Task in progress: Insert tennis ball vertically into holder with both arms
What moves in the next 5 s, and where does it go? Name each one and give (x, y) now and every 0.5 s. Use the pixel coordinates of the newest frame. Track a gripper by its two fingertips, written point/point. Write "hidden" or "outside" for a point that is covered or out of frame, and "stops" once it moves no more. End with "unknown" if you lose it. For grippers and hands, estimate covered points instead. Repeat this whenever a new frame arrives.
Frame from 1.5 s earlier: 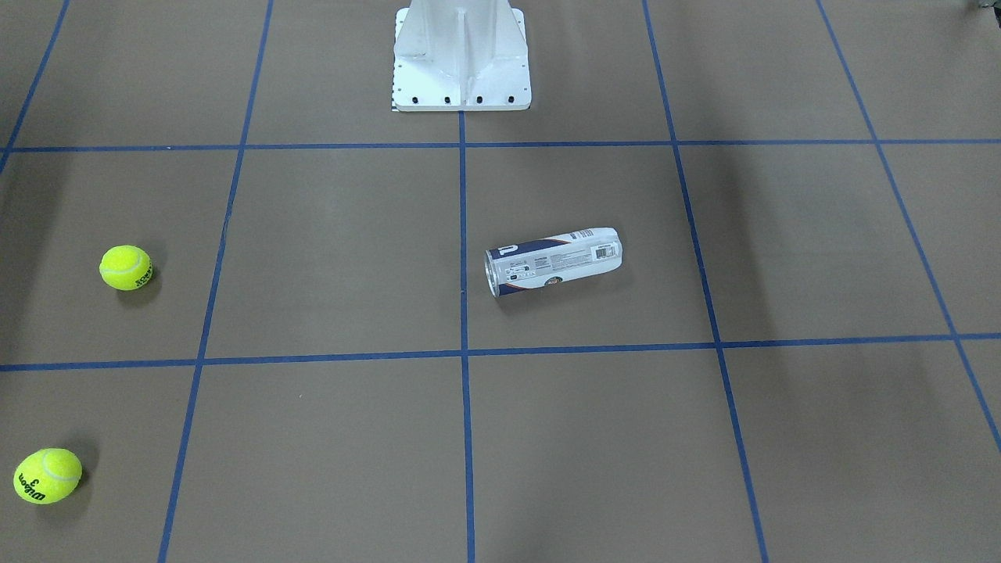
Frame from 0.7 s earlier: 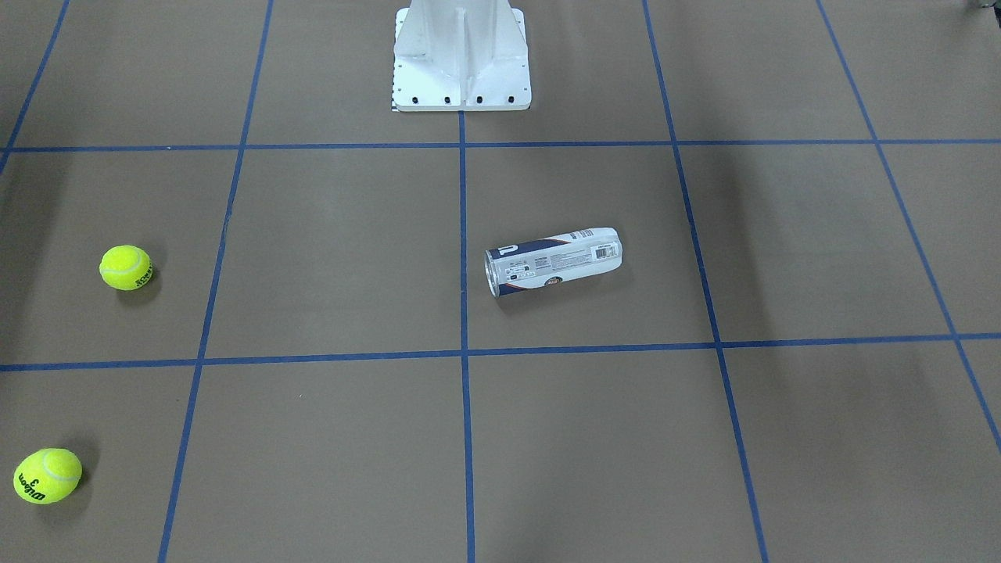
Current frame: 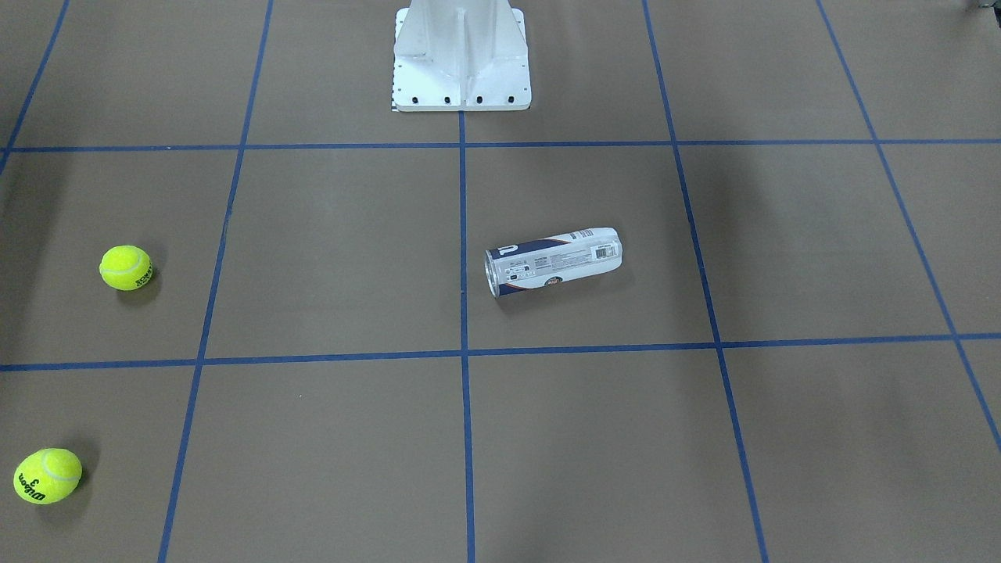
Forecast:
robot's left gripper: outside outside outside/(983, 245) (841, 262)/(772, 227) (666, 245)/(611, 199) (540, 239)/(498, 189) (516, 260)/(490, 211) (502, 270)/(481, 224) (506, 279)/(485, 234) stops

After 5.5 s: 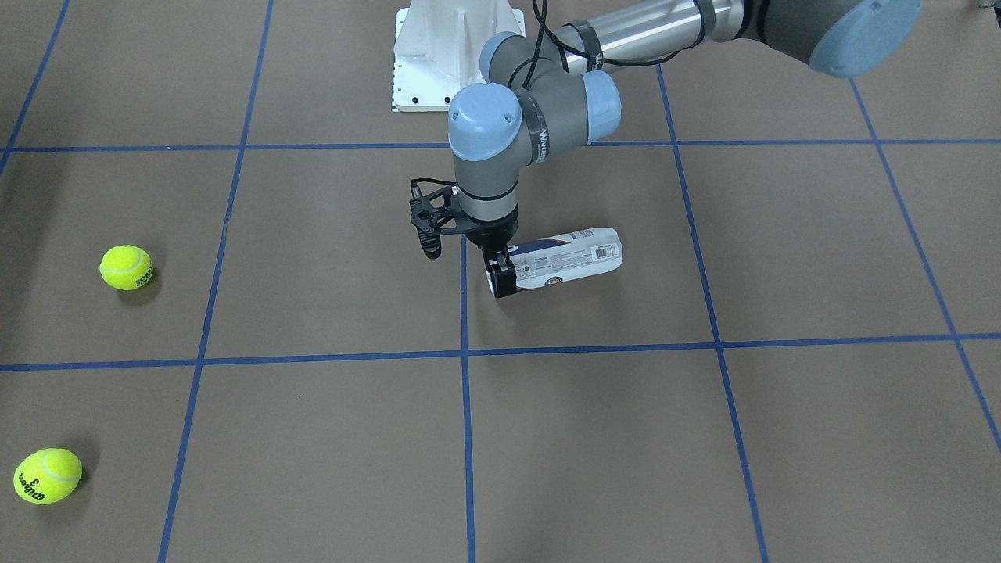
white and navy tennis ball can: (554, 261) (554, 261) (554, 261) (554, 261) (554, 261) (534, 257) (502, 250) (474, 246) (473, 261) (476, 275) (493, 280)
robot's left gripper: (501, 290)/(486, 246) (500, 291)/(486, 247) (496, 294)/(483, 250) (499, 297)/(486, 254) (499, 296)/(487, 256) (492, 295)/(481, 258) (471, 282)/(454, 244) (445, 265)/(408, 225) (470, 269)/(425, 226) (493, 277)/(447, 234) (512, 283)/(469, 243)

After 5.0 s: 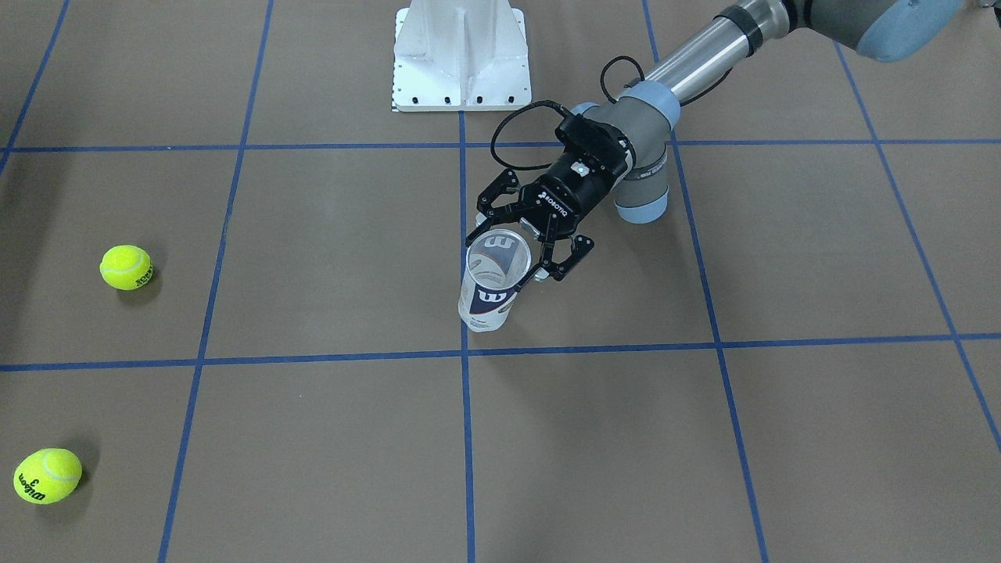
robot's left gripper: (511, 282)/(468, 242) (513, 284)/(471, 246) (511, 282)/(471, 245) (518, 281)/(469, 235) (507, 255)/(457, 205) (537, 215)/(478, 167) (630, 204)/(566, 167) (641, 221)/(584, 185) (634, 246)/(580, 214) (621, 250)/(569, 219) (621, 258)/(570, 228)
robot's right gripper: outside outside outside outside outside outside outside outside outside (71, 246)/(2, 254) (125, 246)/(61, 255)

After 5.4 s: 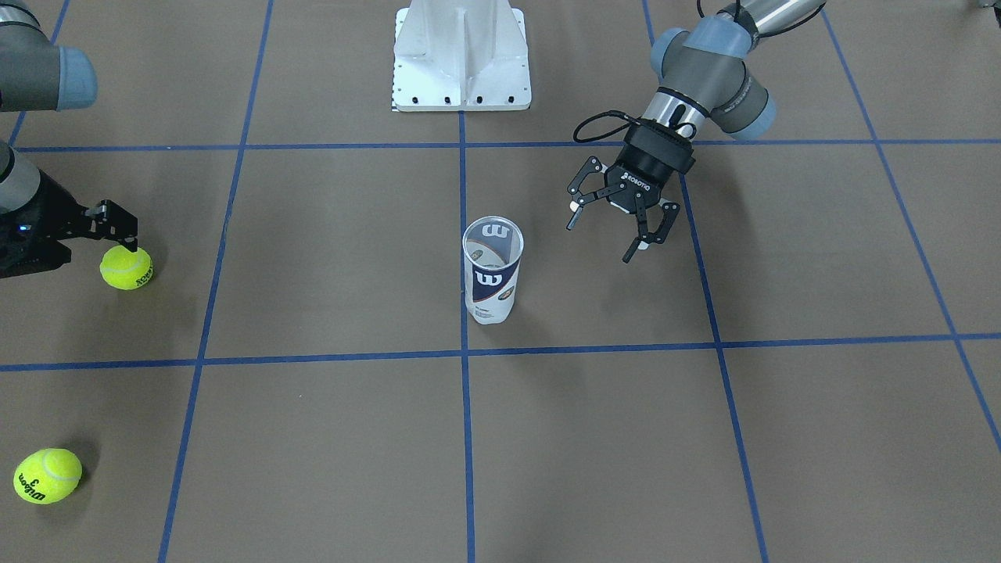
yellow tennis ball: (127, 267) (128, 267) (129, 267) (130, 267) (133, 271) (146, 274) (166, 278) (184, 280) (198, 279) (213, 278) (227, 276)
robot's left gripper: (620, 259)/(569, 229) (616, 260)/(565, 230) (616, 262)/(565, 232) (617, 264)/(566, 234) (616, 264)/(566, 234) (587, 266)/(540, 236) (555, 260)/(511, 231) (531, 265)/(488, 235) (526, 271)/(483, 241) (529, 276)/(485, 246) (523, 279)/(479, 249)
robot's right gripper: (135, 249)/(73, 259) (143, 256)/(83, 267) (153, 260)/(94, 271) (157, 264)/(106, 274) (157, 268)/(117, 278) (167, 271)/(126, 285) (188, 274)/(147, 288) (209, 275)/(167, 289) (222, 275)/(180, 289) (244, 272)/(202, 286) (255, 271)/(213, 285)

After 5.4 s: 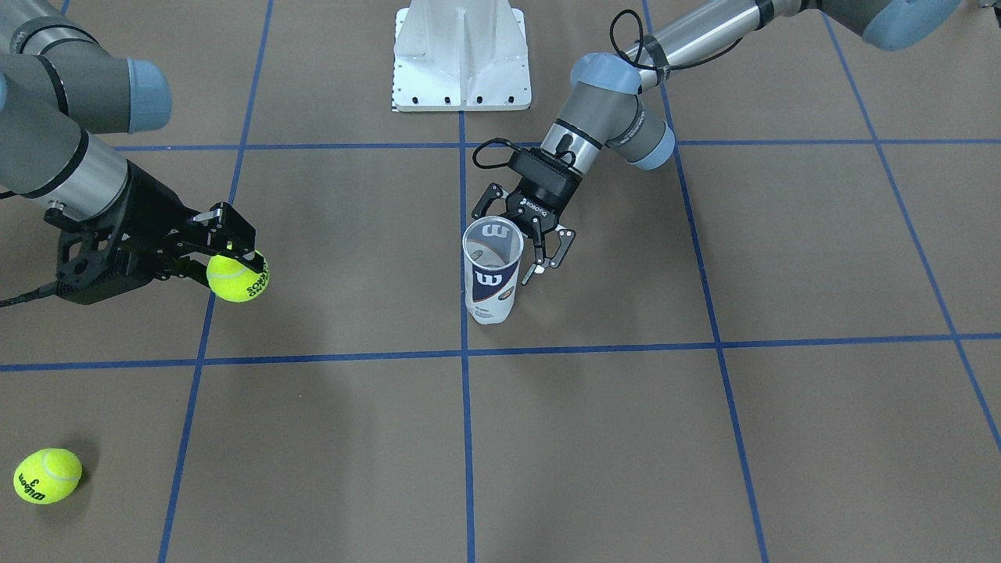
yellow tennis ball: (238, 275) (239, 274) (240, 273) (245, 269) (252, 263) (259, 256) (297, 250) (368, 243) (449, 244) (475, 243) (481, 243)
robot's left gripper: (520, 281)/(476, 252) (528, 290)/(482, 262) (513, 297)/(468, 270) (502, 298)/(457, 270) (502, 301)/(456, 274) (499, 305)/(454, 277) (499, 307)/(454, 280) stops
robot's right gripper: (261, 270)/(219, 284) (264, 268)/(222, 282) (264, 268)/(222, 281) (264, 267)/(222, 281) (268, 263)/(226, 277) (275, 256)/(233, 271) (316, 239)/(274, 255) (391, 235)/(346, 251) (477, 241)/(429, 254) (511, 242)/(464, 255) (509, 241)/(462, 254)

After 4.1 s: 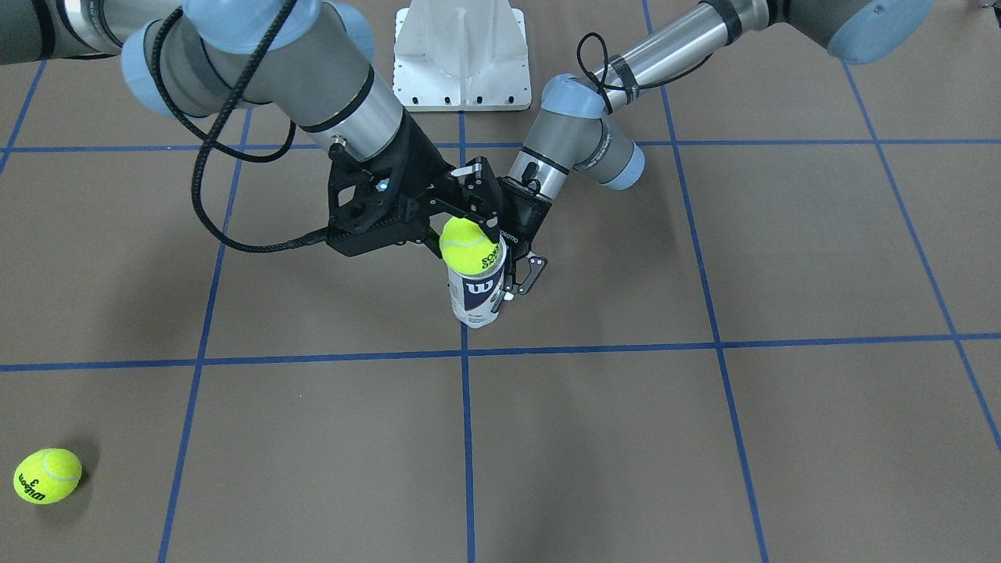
yellow tennis ball: (471, 244) (476, 243) (482, 245) (481, 278) (480, 307) stops
robot's right gripper: (493, 242)/(445, 255) (511, 241)/(464, 254) (508, 241)/(460, 254) (514, 233)/(445, 250) (488, 256)/(420, 271) (312, 369)/(236, 384) (175, 448)/(92, 467) (71, 486)/outside (61, 484)/outside (82, 470)/(4, 494) (81, 465)/(6, 489)

